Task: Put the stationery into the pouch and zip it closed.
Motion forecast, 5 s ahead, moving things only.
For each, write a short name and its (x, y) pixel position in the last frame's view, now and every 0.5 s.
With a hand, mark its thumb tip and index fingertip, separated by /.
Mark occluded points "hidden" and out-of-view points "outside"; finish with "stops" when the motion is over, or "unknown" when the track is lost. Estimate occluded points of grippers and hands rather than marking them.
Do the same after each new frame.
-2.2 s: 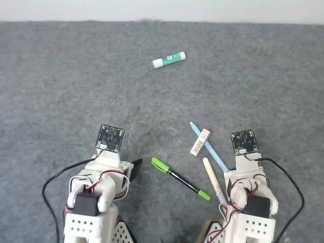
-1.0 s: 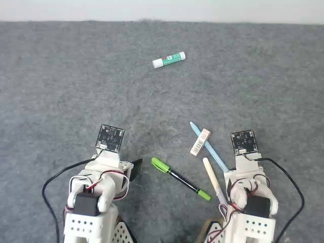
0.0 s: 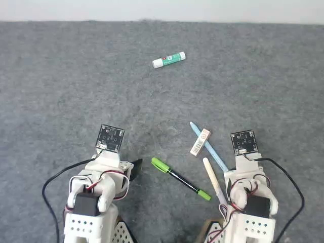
green and black marker: (180, 179) (180, 179) (180, 179) (180, 179) (180, 179) (180, 179) (180, 179) (180, 179) (180, 179) (180, 179) (188, 171)
light blue pen: (210, 148) (210, 148) (210, 148) (210, 148) (210, 148) (210, 148) (210, 148) (210, 148) (213, 151) (218, 148) (225, 147)
cream and lavender pen: (217, 188) (217, 188) (217, 188) (217, 188) (217, 188) (217, 188) (217, 188) (217, 188) (216, 189) (215, 190) (216, 179)
pink eraser: (200, 142) (200, 142) (200, 142) (200, 142) (200, 142) (200, 142) (200, 142) (200, 142) (203, 143) (205, 138) (212, 134)
hand on the right: outside outside outside outside outside outside outside (280, 103)/(271, 105) (227, 126)/(217, 124) (200, 135)/(179, 144) (205, 134)/(186, 142)

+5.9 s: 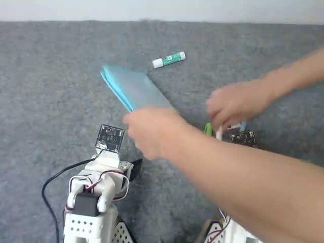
green and white glue stick: (169, 60) (178, 68) (211, 101) stops
cream and lavender pen: (219, 152) (226, 149) stops
blue-edged mesh zipper pouch: (148, 102) (146, 98) (154, 104) (154, 111) stops
hand on the left: (142, 110)/(127, 119) (138, 106)/(123, 113) (139, 105)/(125, 107) outside outside outside outside outside outside outside outside
hand on the right: (224, 128)/(215, 129) (190, 67)/(180, 53) (222, 90)/(218, 81) (253, 47)/(246, 59) outside outside outside outside outside outside outside

